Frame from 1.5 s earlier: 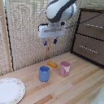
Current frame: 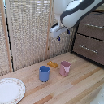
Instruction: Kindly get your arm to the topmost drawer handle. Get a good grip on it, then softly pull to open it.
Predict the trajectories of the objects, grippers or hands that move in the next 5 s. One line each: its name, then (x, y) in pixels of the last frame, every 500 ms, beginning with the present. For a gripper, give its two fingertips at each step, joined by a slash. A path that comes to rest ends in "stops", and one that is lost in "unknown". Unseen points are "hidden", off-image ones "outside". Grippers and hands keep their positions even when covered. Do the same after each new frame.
brown fabric drawer with metal handle: (93, 26) (93, 26) (93, 26) (93, 26) (93, 26) (93, 26) (93, 26) (93, 26) (93, 26) (93, 26) (90, 28)
gripper: (67, 34)/(60, 39) (74, 31)/(66, 37) (80, 28)/(72, 36) (85, 27)/(78, 35) (93, 26)/(86, 35) (97, 24)/(91, 34) (101, 22)/(96, 31) (102, 19)/(97, 29) (98, 22)/(95, 30) (97, 24)/(96, 27) (89, 28)/(89, 29)

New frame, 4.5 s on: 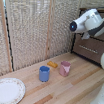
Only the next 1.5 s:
brown fabric drawer with metal handle: (93, 26) (90, 28) (88, 30) (88, 30)
gripper: (97, 24)/(96, 27) (89, 28)/(89, 29) (84, 30)/(84, 31) (85, 24)/(83, 32)

